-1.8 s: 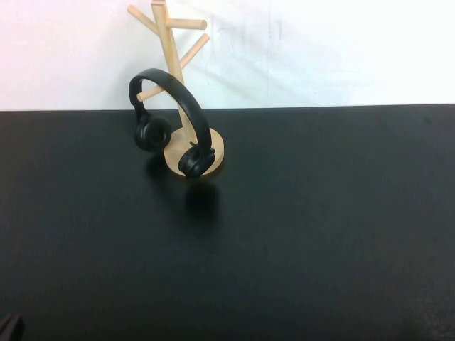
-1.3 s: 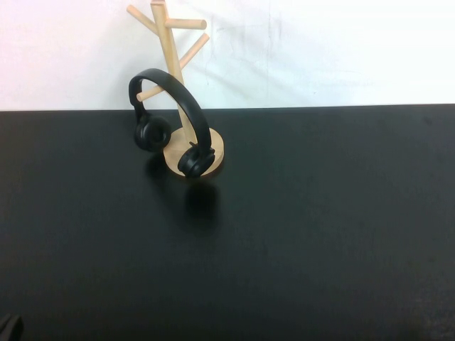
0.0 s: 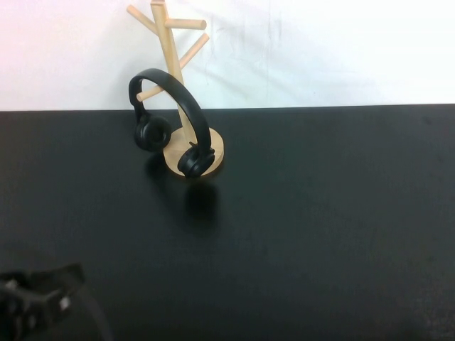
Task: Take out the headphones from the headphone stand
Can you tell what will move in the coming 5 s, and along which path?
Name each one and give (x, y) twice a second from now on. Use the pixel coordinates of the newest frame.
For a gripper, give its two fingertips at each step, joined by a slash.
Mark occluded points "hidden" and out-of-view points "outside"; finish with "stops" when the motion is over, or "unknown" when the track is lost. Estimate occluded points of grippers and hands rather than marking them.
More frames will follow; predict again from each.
black headphones: (172, 123) (172, 123) (172, 123) (172, 123) (172, 123) (171, 123) (166, 124) (159, 126) (151, 116) (121, 117) (114, 161)
black robot gripper: (77, 264)/(83, 277) (131, 179)/(142, 195) (165, 119)/(176, 139) (168, 96)/(173, 120) (175, 87)/(177, 110) (175, 89)/(177, 99) (175, 89)/(176, 97) (174, 88)/(176, 96) (175, 77)/(176, 85) (160, 85)/(160, 92) (164, 144)/(163, 152)

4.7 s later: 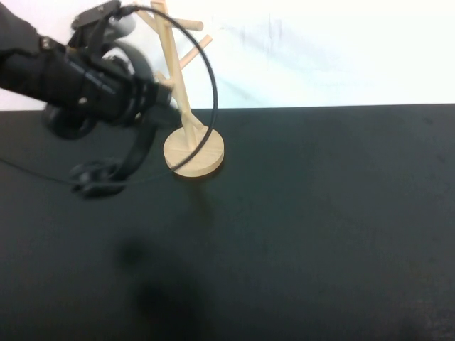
black headphones: (104, 122) (120, 186) (137, 217) (154, 225) (169, 233) (172, 234) (176, 235) stops
black robot gripper: (149, 94)/(149, 102) (174, 178)/(172, 185) (192, 218)/(189, 224) (205, 229)/(202, 234) (216, 235)/(211, 239) (217, 219)/(208, 220) (219, 202)/(204, 201) (148, 252)/(134, 261) (37, 260)/(47, 269) outside outside

